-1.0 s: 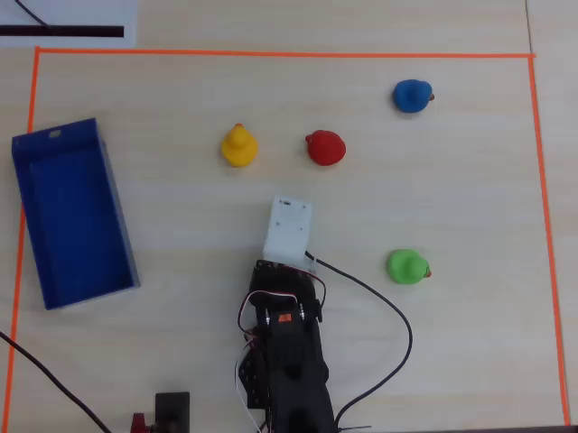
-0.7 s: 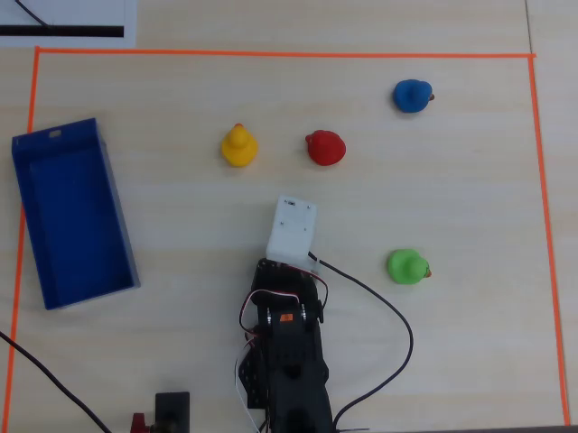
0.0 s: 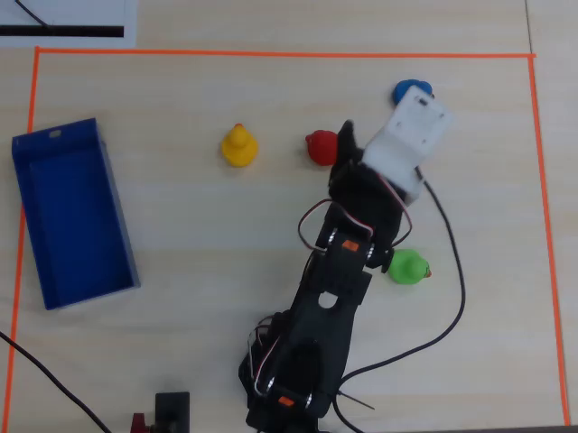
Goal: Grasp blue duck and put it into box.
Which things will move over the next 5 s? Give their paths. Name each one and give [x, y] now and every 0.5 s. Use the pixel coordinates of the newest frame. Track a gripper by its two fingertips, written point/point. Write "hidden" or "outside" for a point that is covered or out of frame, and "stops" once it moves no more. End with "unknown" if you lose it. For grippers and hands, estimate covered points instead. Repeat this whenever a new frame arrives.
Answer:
blue rubber duck: [413, 96] [413, 96] [413, 96] [413, 96] [413, 96] [413, 96] [407, 91] [316, 72] hidden hidden hidden
gripper: [397, 136]/[370, 113] [496, 82]/[467, 49] [490, 88]/[460, 59] [445, 85]/[414, 64] [446, 84]/[415, 63] [439, 92]/[412, 73] [426, 94]/[422, 89] [341, 55]/[336, 49] [149, 107]/[142, 104] [70, 210]/[62, 210] [105, 242]/[56, 250]

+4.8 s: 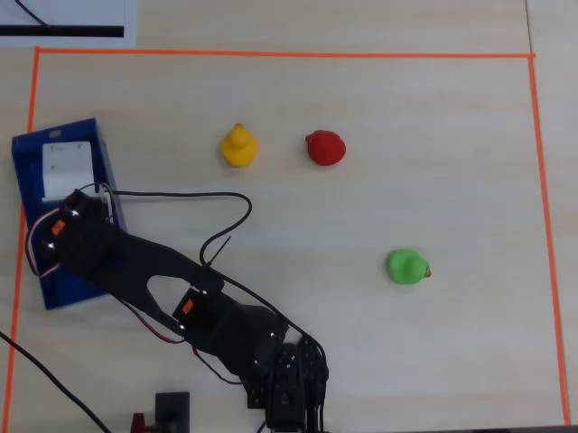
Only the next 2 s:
gripper: [89, 233]/[58, 236] [129, 211]/[112, 211] [259, 152]/[259, 152] [289, 200]/[289, 200] [282, 270]/[282, 270]

